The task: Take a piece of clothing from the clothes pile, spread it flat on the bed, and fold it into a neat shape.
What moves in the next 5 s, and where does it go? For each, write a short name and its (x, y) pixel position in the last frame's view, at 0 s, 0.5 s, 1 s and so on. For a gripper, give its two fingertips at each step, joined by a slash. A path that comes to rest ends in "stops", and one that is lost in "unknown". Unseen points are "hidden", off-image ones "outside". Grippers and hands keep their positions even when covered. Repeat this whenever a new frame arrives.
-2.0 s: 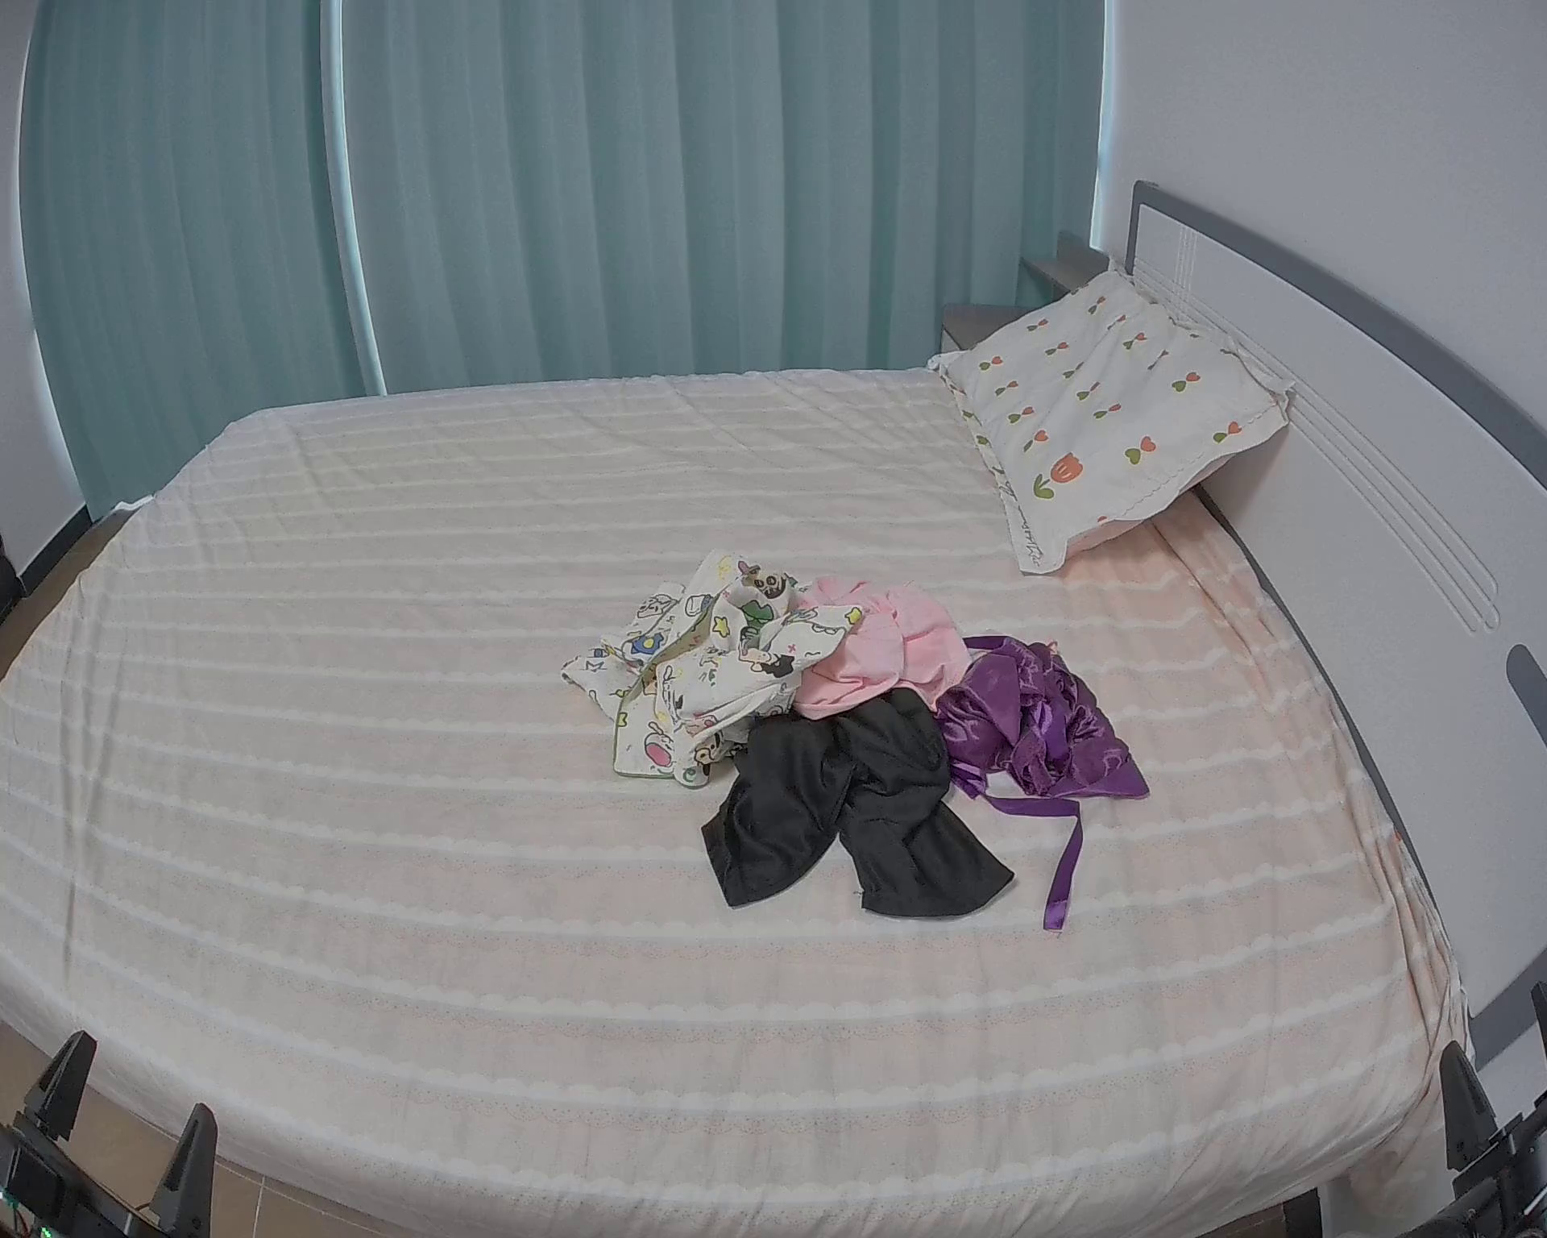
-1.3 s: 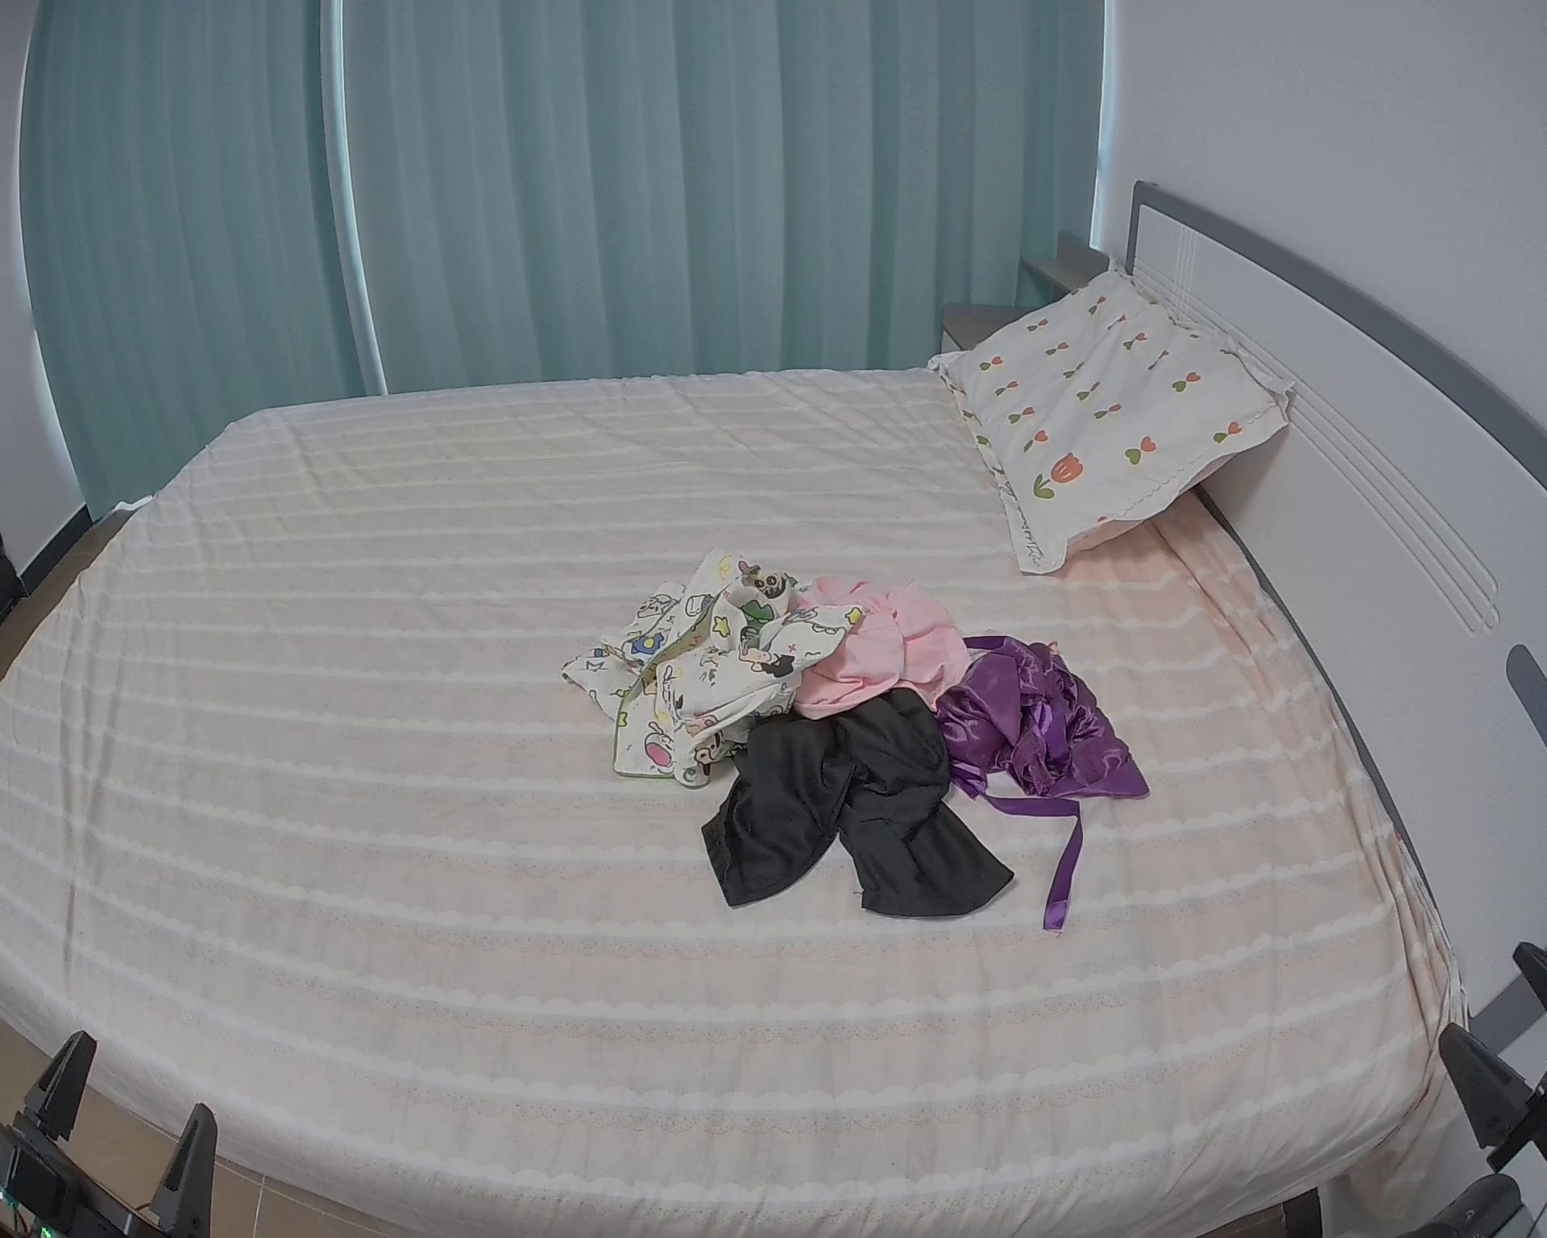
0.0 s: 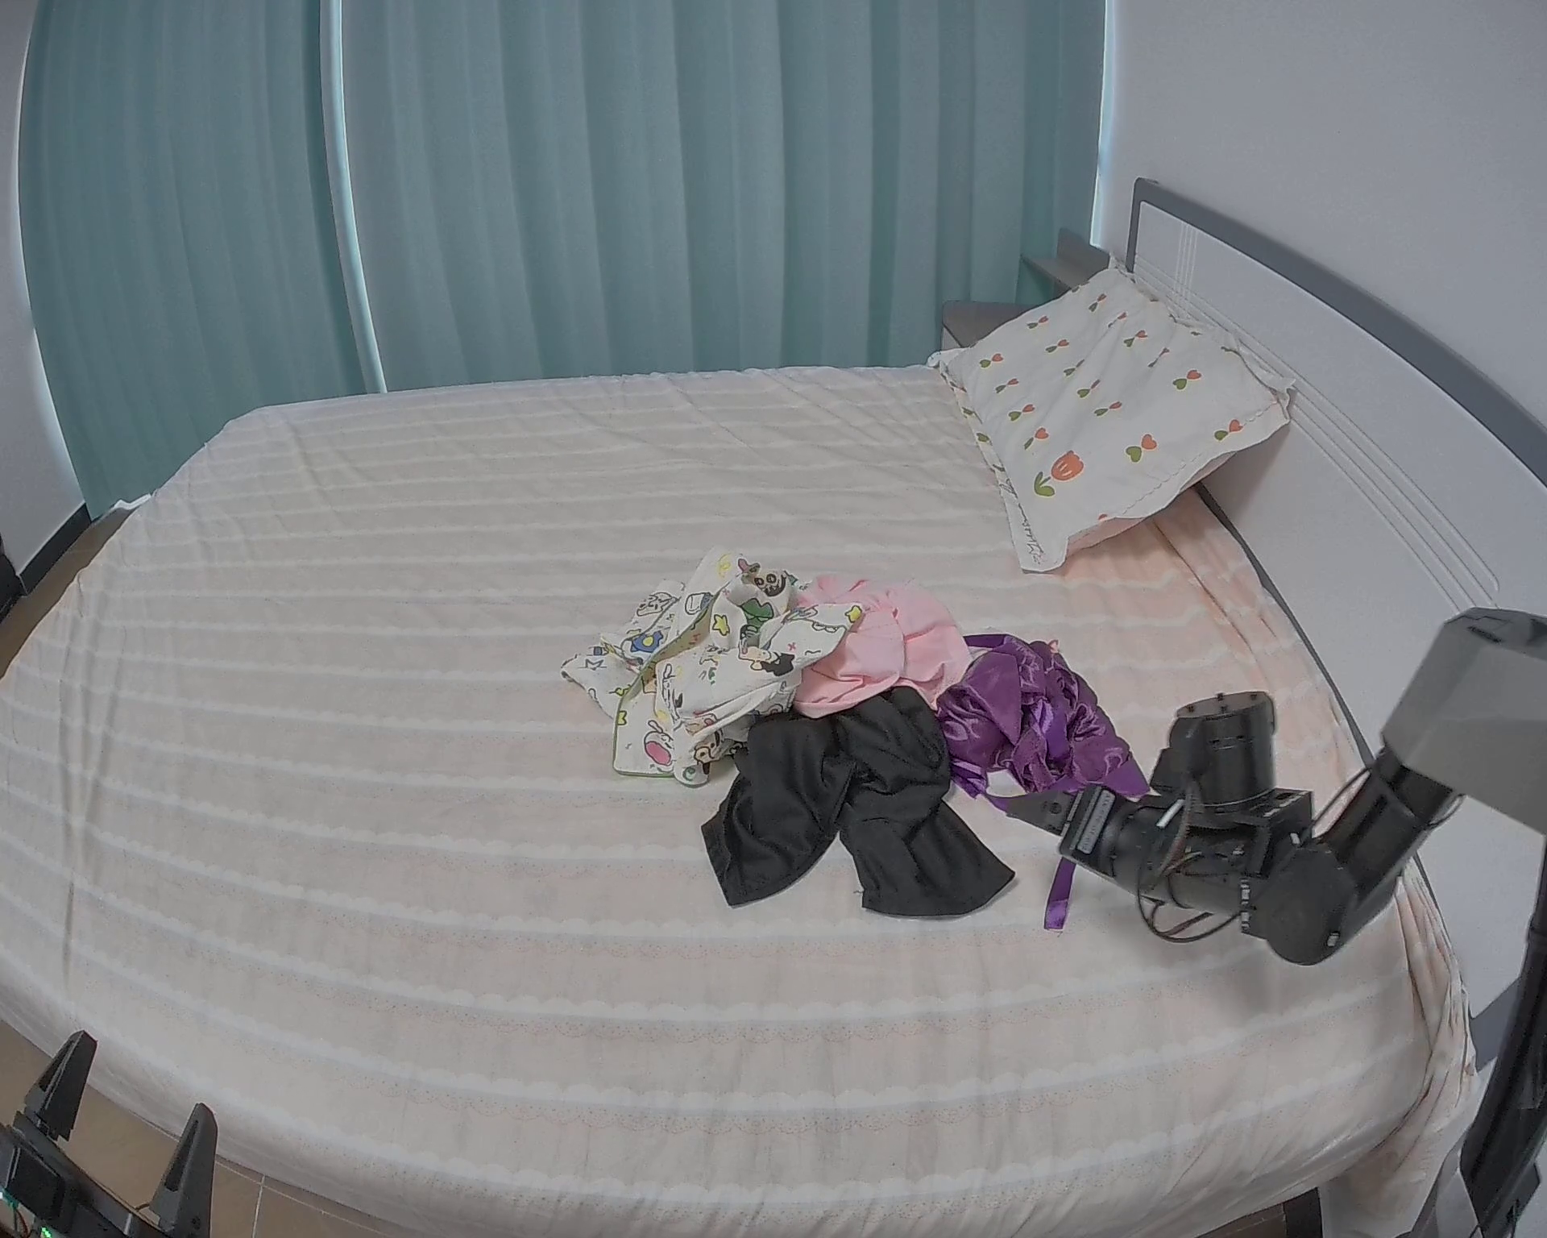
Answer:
black T-shirt: (853, 803) (853, 803) (855, 803) (862, 807) (882, 831) (902, 841) (902, 839) (897, 832) (898, 826) stops
robot's left gripper: (88, 1037)/(201, 1106) (89, 1037)/(201, 1106) (89, 1037)/(201, 1106) (89, 1037)/(201, 1106) (86, 1034)/(201, 1106) (86, 1030)/(207, 1111) (99, 981)/(212, 1062) (278, 936)/(396, 1017) (478, 930)/(605, 966) (617, 880)/(733, 880) (671, 855)/(775, 844)
robot's right gripper: (1015, 807)/(1096, 854) (926, 842)/(1012, 881) (889, 845)/(943, 865) (950, 878)/(956, 881) (1032, 956)/(1037, 960) (1084, 951)/(1088, 956) (1083, 937)/(1087, 942) (1075, 902)/(1079, 907) (1088, 878)/(1092, 883) (1096, 858)/(1100, 863) (1101, 839)/(1105, 844)

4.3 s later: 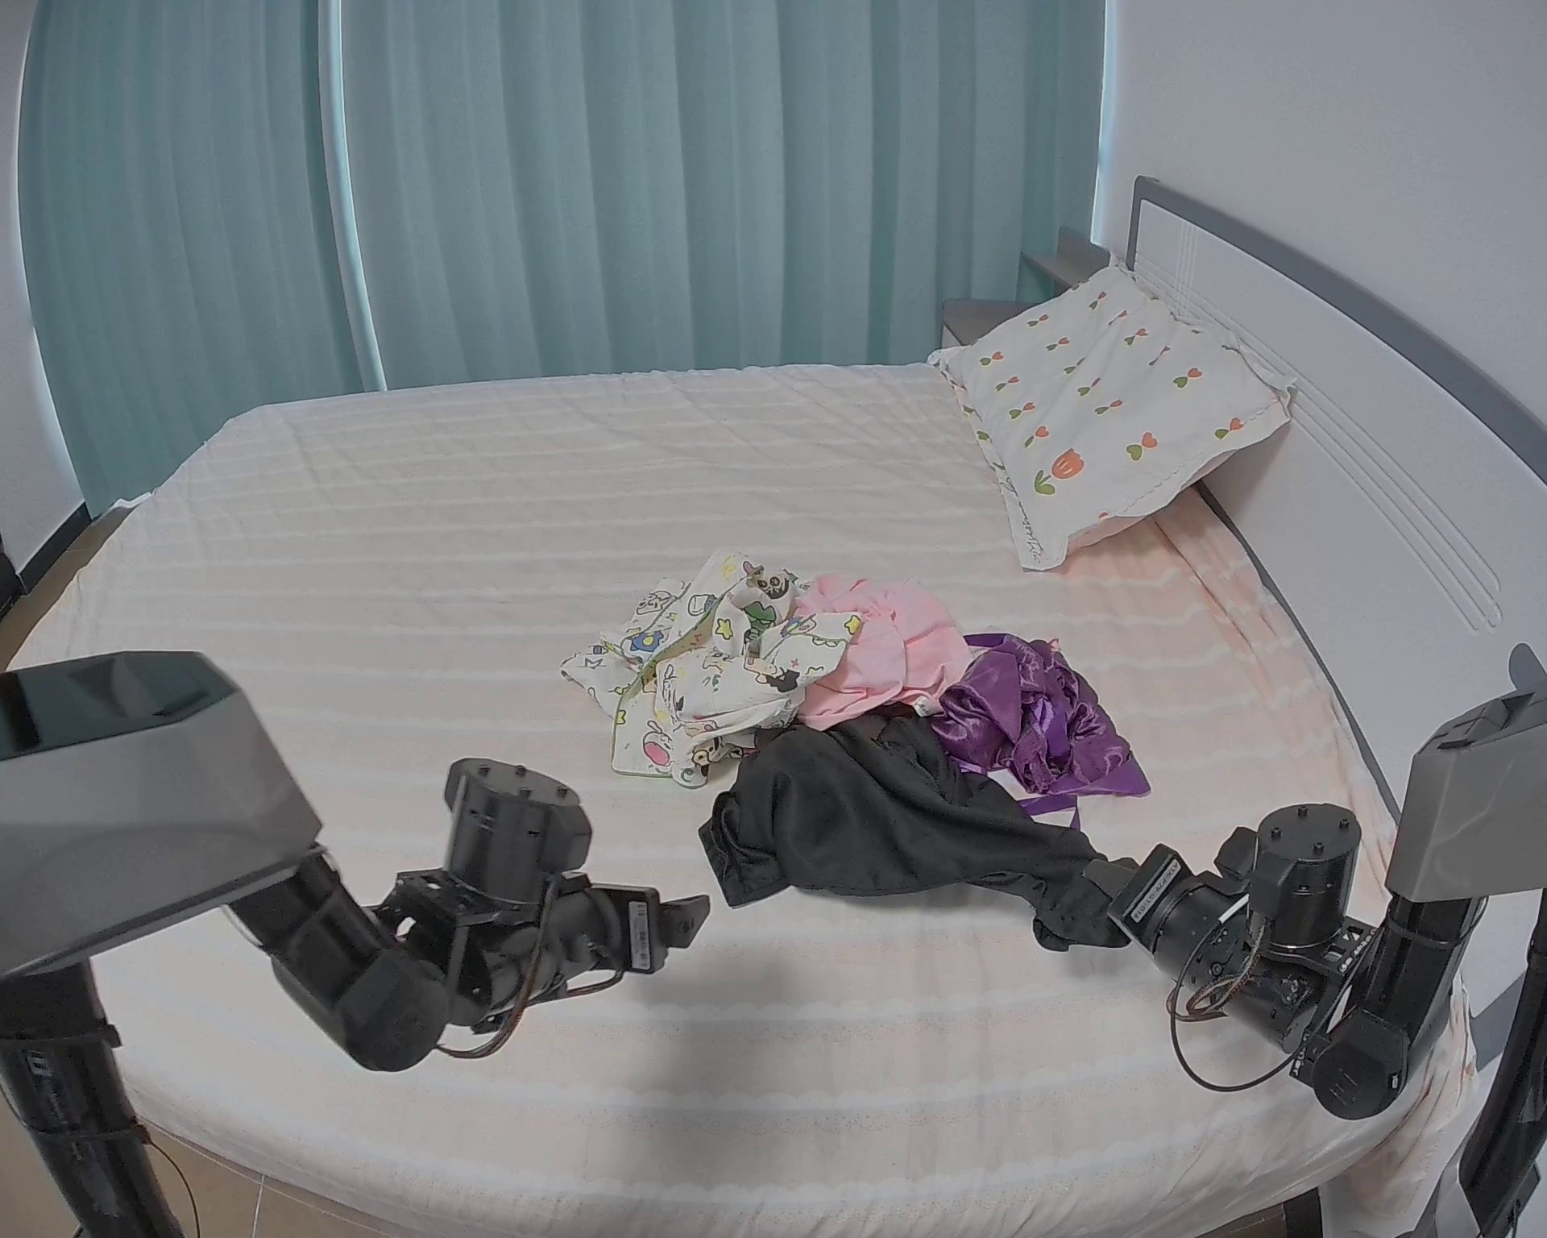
black T-shirt: (899, 822) (900, 819) (901, 816) (902, 812) (904, 786) (904, 773) (890, 819) (876, 864) (866, 877) (862, 872) (875, 871)
robot's left gripper: (575, 892)/(697, 901) (656, 856)/(764, 849) (685, 857)/(787, 846) (734, 867)/(747, 865) (699, 802)/(706, 800) (576, 660)/(584, 655) (531, 758)/(538, 754) (535, 827)/(542, 824) (540, 847)/(547, 844) stops
robot's right gripper: (1094, 866)/(1098, 871) (1101, 843)/(1105, 848) (1101, 835)/(1105, 840) (1101, 832)/(1105, 837) (1094, 809)/(1097, 814) (1202, 613)/(1203, 619) (1133, 801)/(1136, 805) (1144, 811)/(1146, 815) (1132, 827)/(1134, 831) stops

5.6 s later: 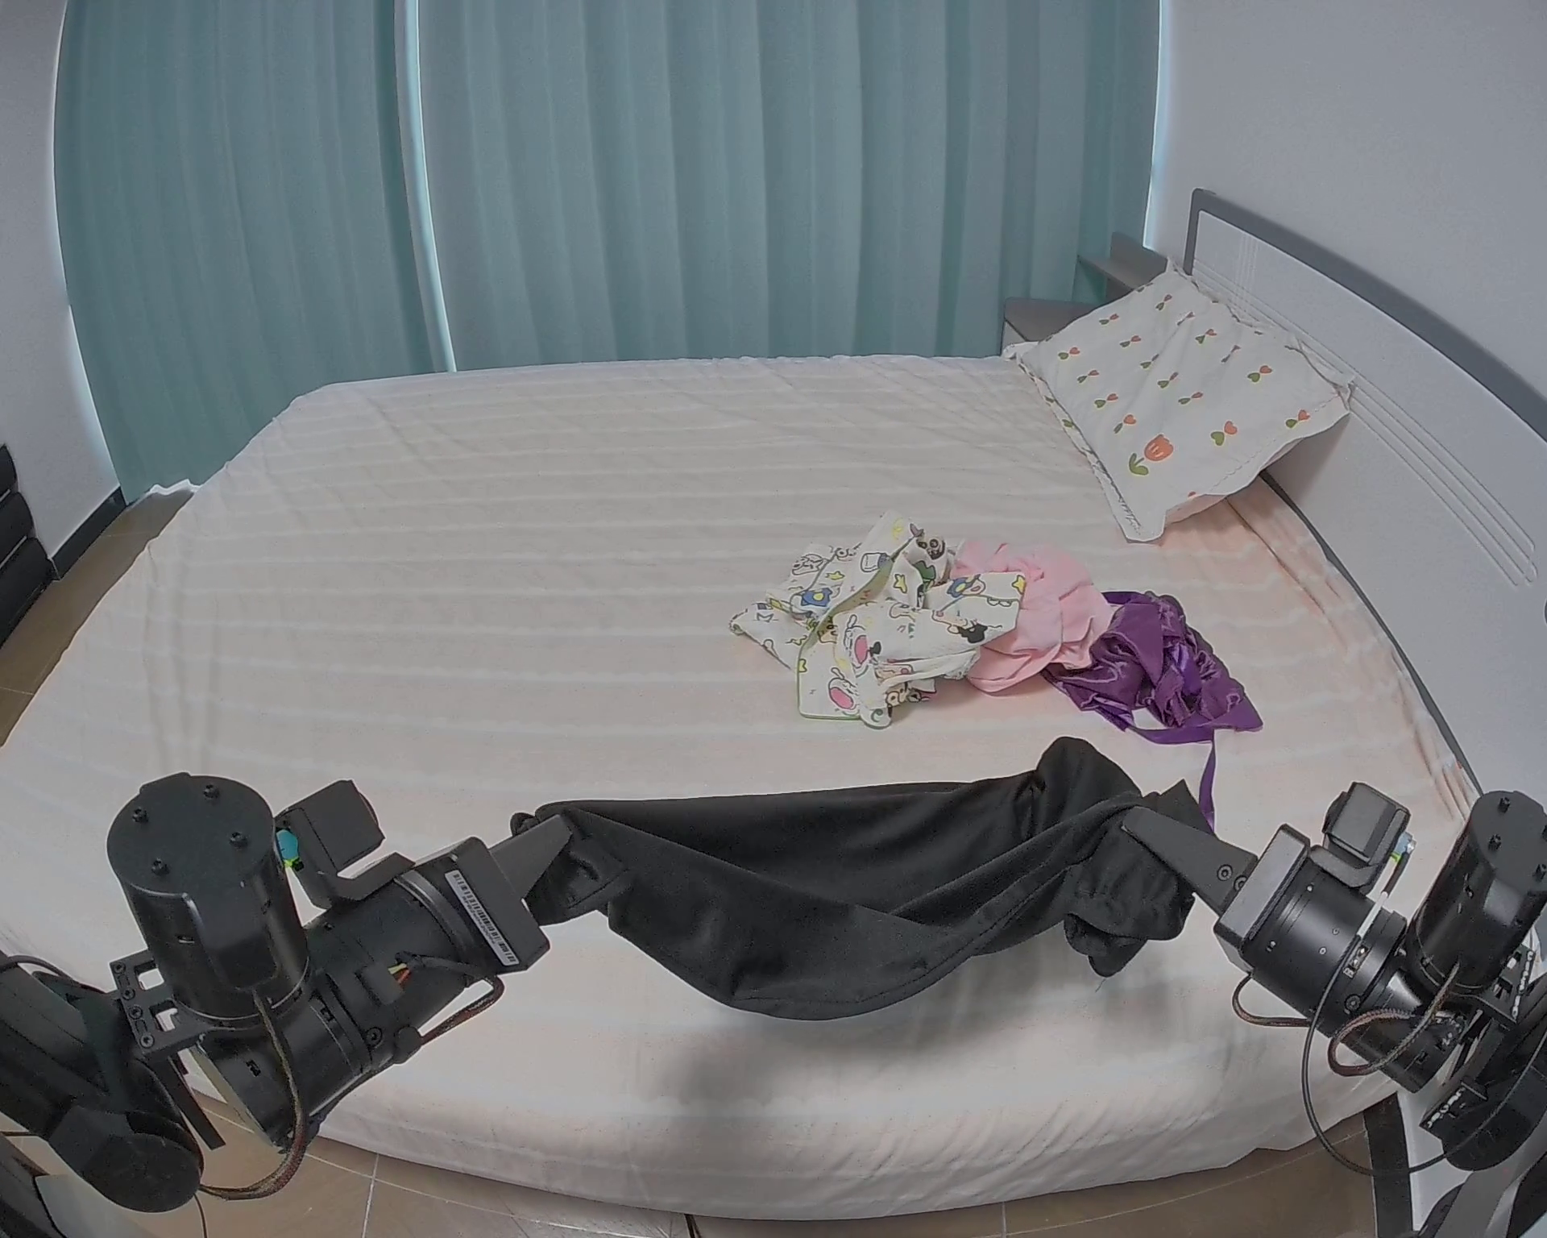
black T-shirt: (887, 880) (891, 898) (896, 917) (899, 931) (903, 937) (909, 909) (919, 890) (943, 739) (886, 730) (851, 795) (834, 880)
robot's left gripper: (550, 830)/(557, 827) (553, 834)/(560, 831) (555, 838)/(562, 835) (564, 846)/(571, 843) (573, 856)/(580, 853) (584, 852)/(592, 849) (505, 725)/(511, 720) (447, 590)/(454, 583) (462, 575)/(468, 569) (514, 573)/(520, 567) (555, 661)/(561, 657)
robot's right gripper: (1137, 815)/(1139, 819) (1133, 818)/(1135, 822) (1136, 812)/(1138, 816) (1140, 808)/(1142, 812) (1147, 806)/(1149, 810) (1181, 799)/(1181, 802) (1283, 659)/(1280, 663) (1371, 247)/(1370, 259) (1204, 360)/(1205, 369) (1122, 441)/(1124, 448) (1068, 564)/(1071, 570)

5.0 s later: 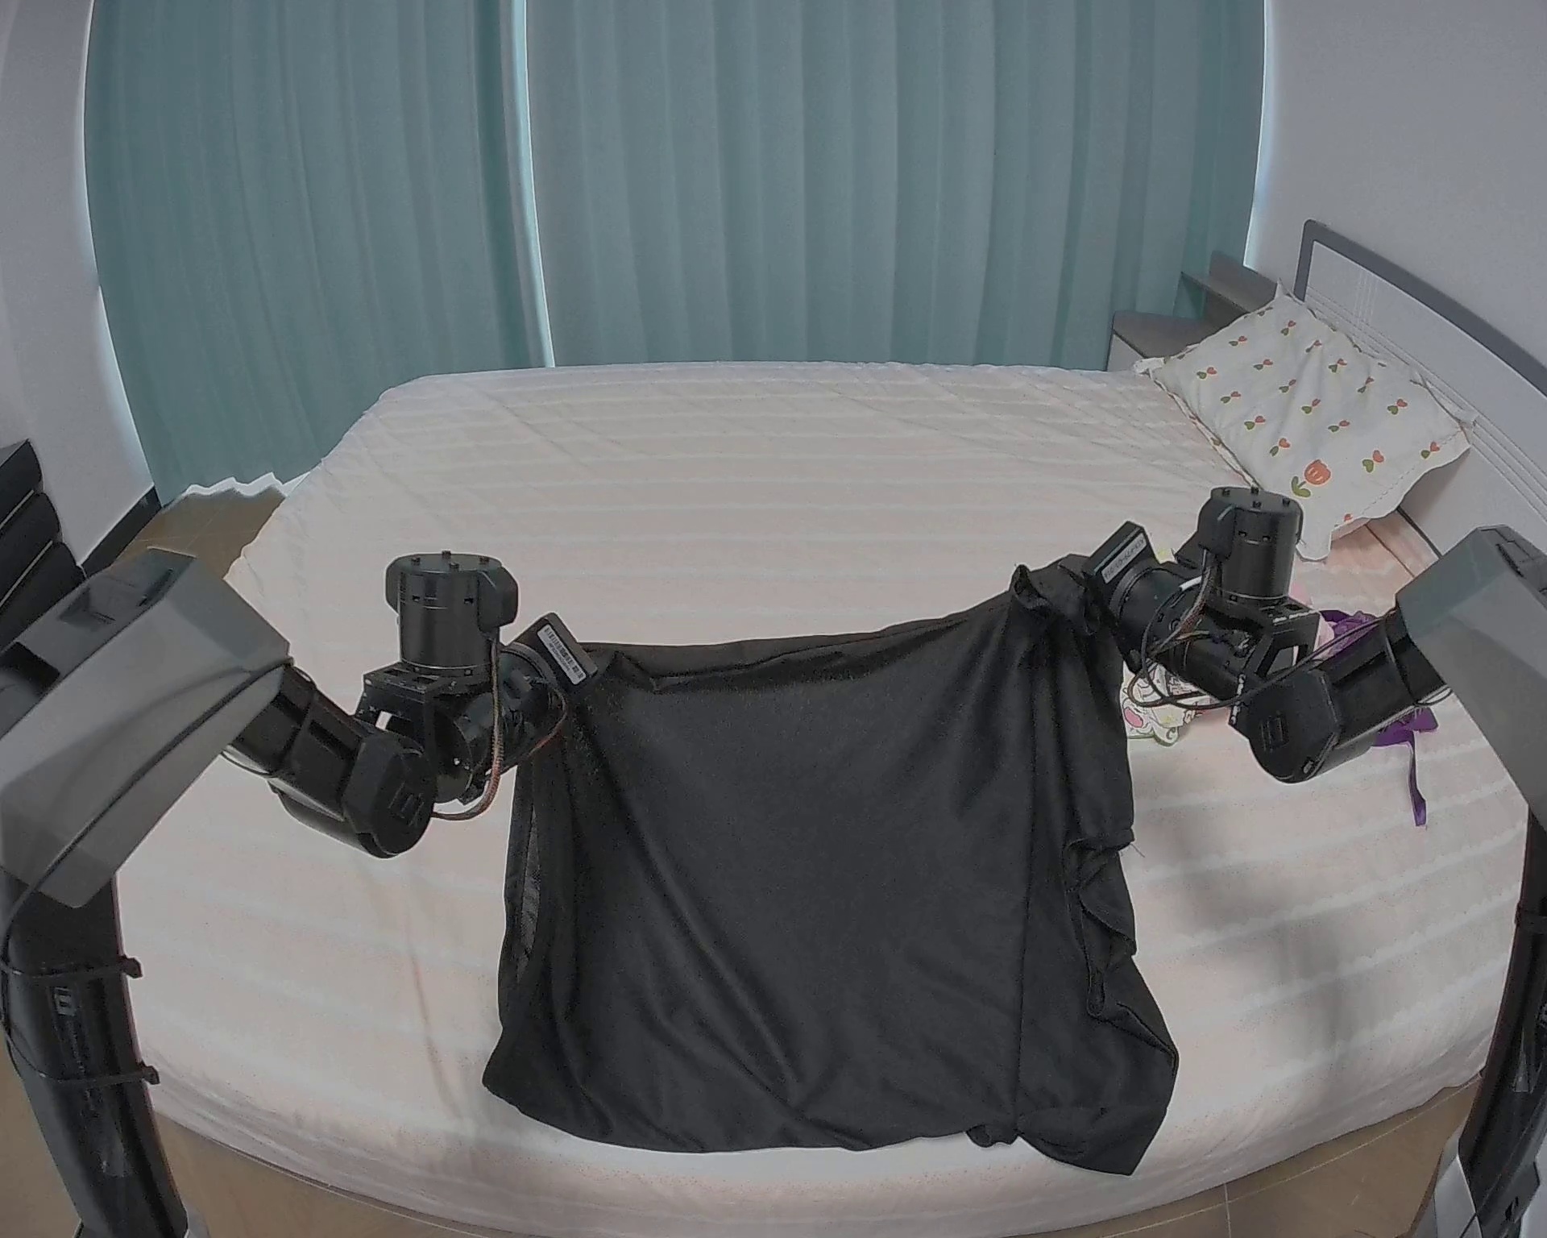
black T-shirt: (834, 880) (832, 938) (832, 938) (832, 938) (832, 938) (836, 938) (846, 937) stops
robot's left gripper: (555, 661)/(561, 657) (506, 722)/(591, 670) (456, 690)/(543, 646) (447, 709)/(531, 660) (451, 887)/(532, 826) (480, 964)/(560, 897) (486, 1007)/(569, 946) (479, 1035)/(564, 976) (469, 1070)/(564, 1028) (478, 1088)/(579, 1054) (503, 1079)/(548, 1065)
robot's right gripper: (1068, 564)/(1071, 570) (1051, 615)/(1106, 690) (1089, 695)/(1145, 767) (1093, 761)/(1155, 830) (1080, 852)/(1155, 900) (1115, 921)/(1121, 923) (1196, 876)/(1200, 878) (1201, 816)/(1257, 868) (1239, 832)/(1289, 897) (1219, 899)/(1272, 961) (1162, 978)/(1224, 1025)

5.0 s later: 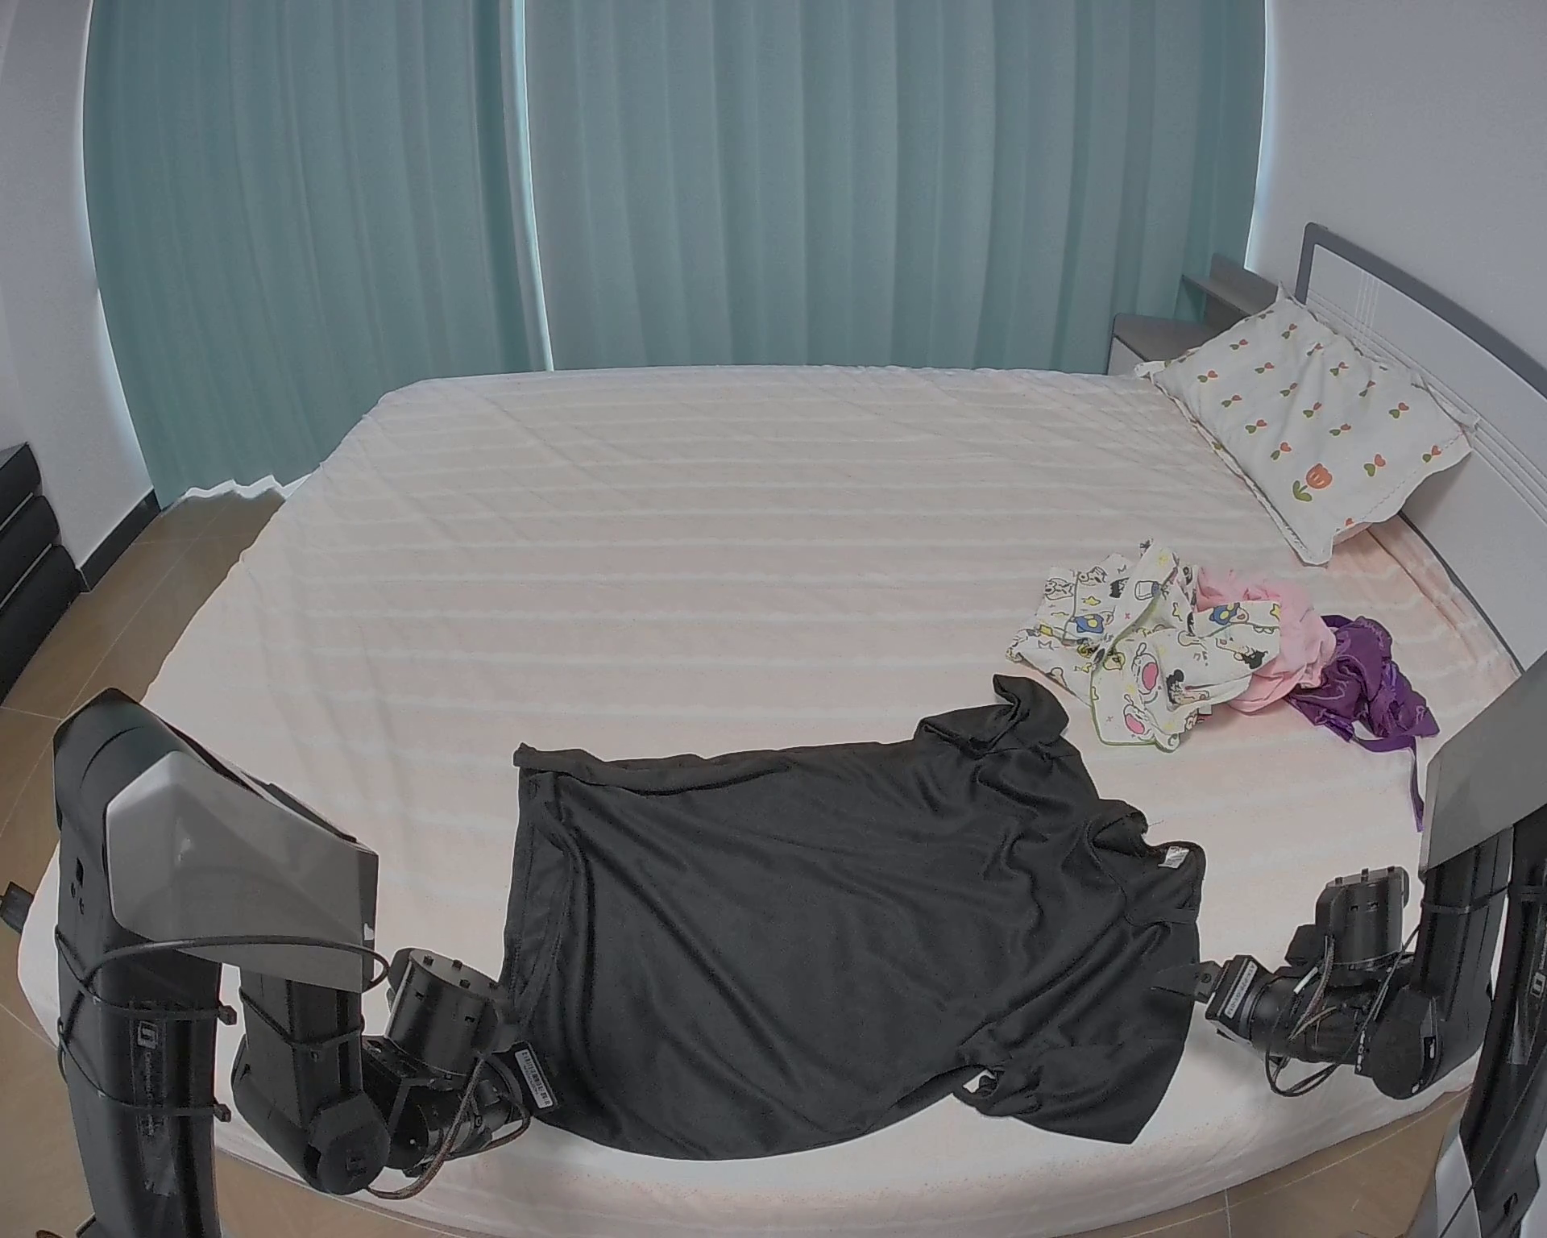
black T-shirt: (848, 933) (847, 920) (845, 907) (843, 893) (842, 878) (844, 878) (844, 878) (844, 878) (846, 909) (836, 955) (828, 972)
robot's left gripper: (503, 1079)/(548, 1065) (456, 1108)/(463, 1108) (458, 1088)/(464, 1088) (453, 1002)/(458, 999) (466, 971)/(471, 968) (468, 977)/(473, 974) (470, 985)/(474, 981) (469, 984)/(474, 981) (453, 1010)/(458, 1007) (423, 1072)/(429, 1072) (423, 1158)/(431, 1158)
robot's right gripper: (1162, 978)/(1224, 1025) (1135, 1024)/(1203, 1063) (1115, 1020)/(1162, 1043) (1159, 911)/(1163, 914) (1118, 843)/(1141, 860) (1131, 892)/(1190, 937) (1064, 978)/(1137, 1013) (1072, 1007)/(1097, 1016) (1153, 1064)/(1158, 1065) (1206, 1128)/(1211, 1129) (1228, 1166)/(1233, 1166)

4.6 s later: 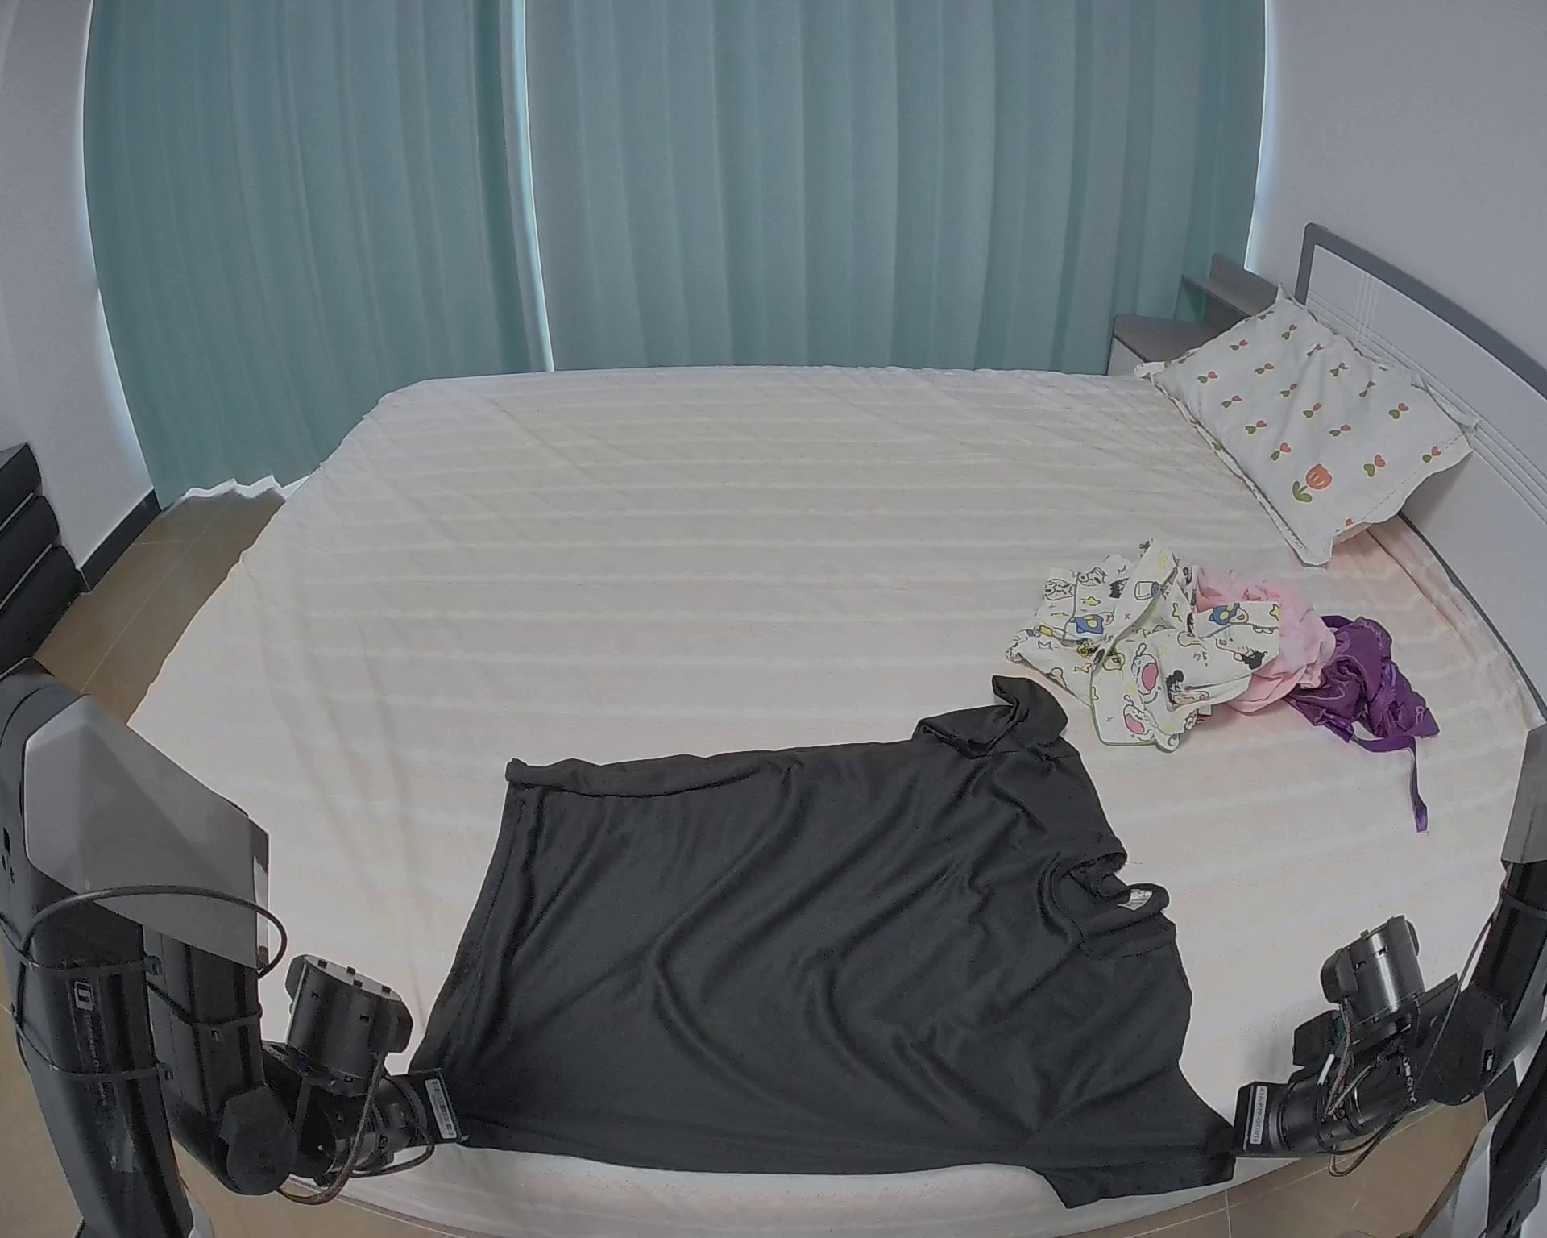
black T-shirt: (834, 965) (827, 974) (819, 983) (816, 989) (832, 989) (876, 1000) (880, 1040) (882, 1057) (882, 1057) (880, 1052) (870, 1040)
robot's left gripper: (421, 1098)/(427, 1097) (415, 1162)/(441, 1163) (379, 1100)/(487, 1085) (385, 1023)/(479, 981) (382, 1025)/(471, 980) (391, 1029)/(479, 980) (404, 1031)/(489, 978) (451, 925)/(529, 858) (497, 886)/(577, 825) (522, 815)/(526, 812) (485, 771)/(490, 768)
robot's right gripper: (1213, 1144)/(1218, 1144) (1223, 1167)/(1235, 1166) (1189, 1086)/(1272, 1105) (1171, 950)/(1228, 1017) (1158, 963)/(1210, 1034) (1153, 971)/(1207, 1040) (1150, 976)/(1206, 1044) (1151, 976)/(1207, 1043) (1150, 981)/(1209, 1046) (1145, 982)/(1204, 1046) (1161, 925)/(1214, 997)

